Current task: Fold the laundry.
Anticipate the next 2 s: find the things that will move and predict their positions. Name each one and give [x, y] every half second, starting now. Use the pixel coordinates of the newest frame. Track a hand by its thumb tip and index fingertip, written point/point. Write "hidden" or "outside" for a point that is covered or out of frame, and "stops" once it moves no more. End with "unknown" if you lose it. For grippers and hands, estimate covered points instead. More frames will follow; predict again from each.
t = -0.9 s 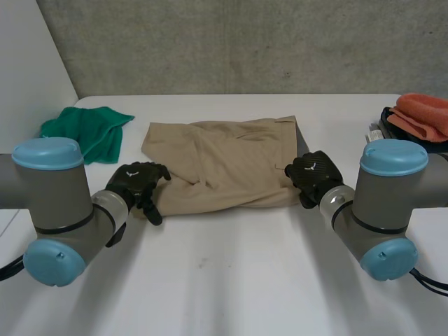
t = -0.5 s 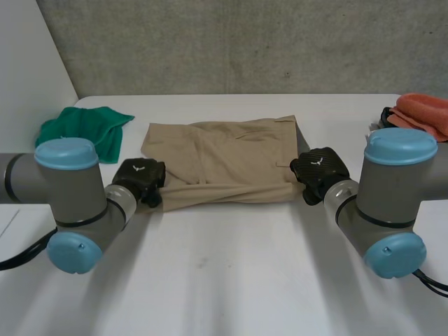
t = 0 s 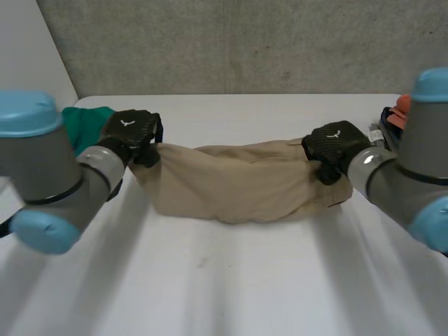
tan shorts: [240, 181] [237, 180] [234, 179] [242, 133] [240, 154]
left robot hand: [153, 160]/[159, 141] [163, 159]/[169, 106] [174, 197]/[183, 166] [156, 99]/[161, 81] [147, 75]/[152, 60]
right robot hand: [323, 176]/[308, 155] [311, 164]/[299, 111] [320, 185]/[305, 156] [351, 101]/[338, 78] [348, 80]/[339, 62]

